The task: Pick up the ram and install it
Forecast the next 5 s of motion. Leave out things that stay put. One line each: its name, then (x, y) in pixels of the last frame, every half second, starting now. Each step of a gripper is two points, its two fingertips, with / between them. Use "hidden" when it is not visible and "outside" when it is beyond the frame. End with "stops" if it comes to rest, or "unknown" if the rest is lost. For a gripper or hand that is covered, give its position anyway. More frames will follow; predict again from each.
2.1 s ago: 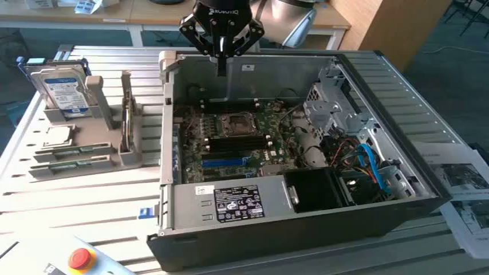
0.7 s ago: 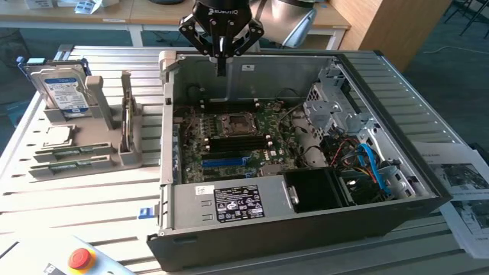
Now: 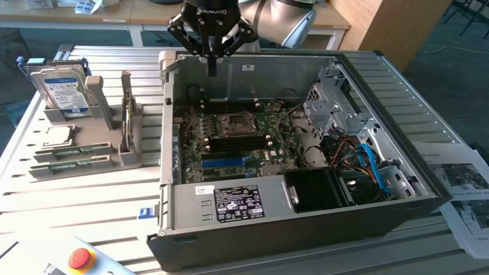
gripper: (210, 74)/(210, 74) (201, 74)/(201, 74) (192, 75)/(191, 75) (182, 75)/(182, 75) (172, 75)/(172, 75) (162, 75)/(162, 75) (152, 75)/(152, 75) (143, 76)/(143, 76) (133, 76)/(133, 76) (122, 76)/(122, 76) (110, 77)/(110, 77)

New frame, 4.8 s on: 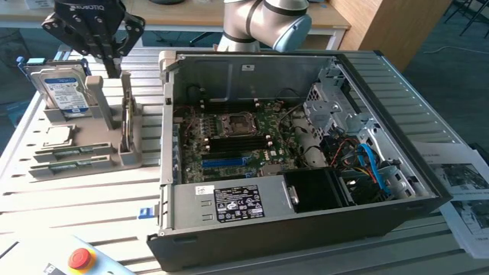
gripper: (115, 76)/(115, 76) (103, 77)/(103, 77) (91, 77)/(91, 77) (82, 77)/(82, 77) (73, 78)/(73, 78) (60, 78)/(60, 78) (53, 78)/(53, 78) (50, 78)/(50, 78) (51, 78)/(50, 78) (52, 76)/(52, 76) (54, 72)/(54, 72)

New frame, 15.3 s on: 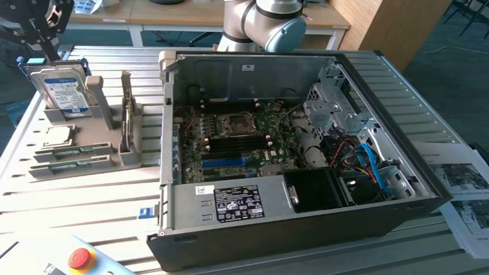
gripper: (56, 60)/(55, 60) (56, 59)/(55, 59) (55, 59)/(55, 59) (50, 59)/(50, 59) (50, 59)/(50, 59) (50, 59)/(49, 59) (48, 59)/(48, 59) (47, 59)/(47, 59) stops

